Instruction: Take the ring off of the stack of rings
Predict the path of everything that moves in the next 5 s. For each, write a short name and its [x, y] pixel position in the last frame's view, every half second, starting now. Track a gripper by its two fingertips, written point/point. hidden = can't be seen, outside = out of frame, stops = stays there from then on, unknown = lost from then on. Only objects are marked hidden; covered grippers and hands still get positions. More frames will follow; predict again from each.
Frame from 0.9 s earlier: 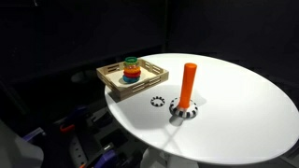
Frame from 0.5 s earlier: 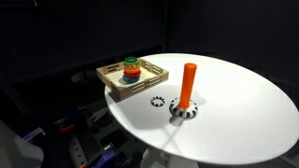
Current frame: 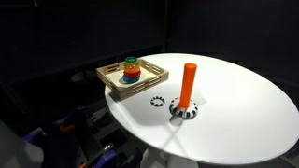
robot gripper: outside outside outside [119, 6]/[136, 10] [118, 10]/[135, 13] [118, 19]/[135, 22] [120, 31]/[136, 34] [121, 40]/[136, 43] [122, 45]/[137, 49] [123, 50]/[138, 54] [125, 54]/[139, 58]

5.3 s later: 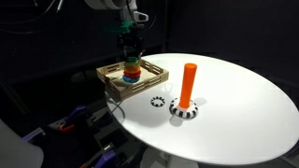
dark green ring: [131, 60] [132, 59] [135, 58] [142, 64] [148, 73] [149, 85] [149, 92] [147, 97] [145, 103] [144, 107] [144, 107]
robot gripper: [126, 56]/[139, 60] [127, 57]/[138, 60] [130, 56]/[140, 59] [138, 63]/[148, 66] [144, 72]/[155, 75] [144, 83]/[155, 87] [144, 88]/[155, 93] [141, 88]/[153, 94] [137, 88]/[151, 95] [133, 83]/[147, 91] [125, 70]/[140, 78]

